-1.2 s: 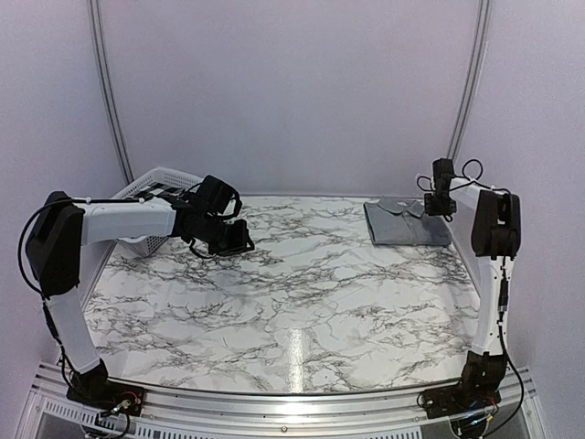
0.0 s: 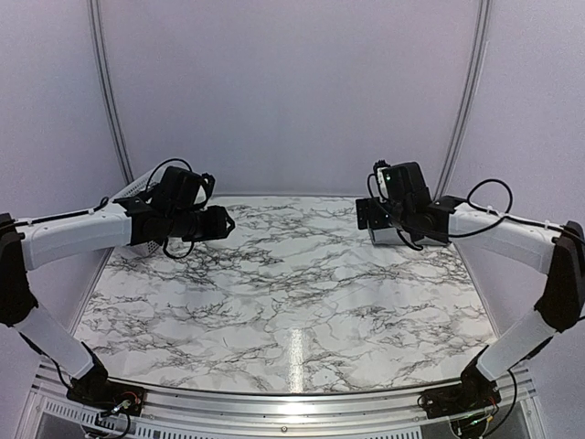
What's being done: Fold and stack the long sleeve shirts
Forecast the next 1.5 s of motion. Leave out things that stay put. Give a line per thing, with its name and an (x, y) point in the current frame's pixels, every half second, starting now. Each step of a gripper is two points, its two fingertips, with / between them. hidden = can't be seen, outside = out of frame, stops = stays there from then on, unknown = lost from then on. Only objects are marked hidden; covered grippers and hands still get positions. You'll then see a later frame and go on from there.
robot's left gripper: (218, 227)/(233, 225) (187, 240)/(219, 235) (183, 231)/(216, 226) (181, 226)/(214, 221)
robot's right gripper: (359, 210)/(394, 206) (373, 220)/(408, 220) (383, 216)/(419, 219) (385, 212)/(421, 215)

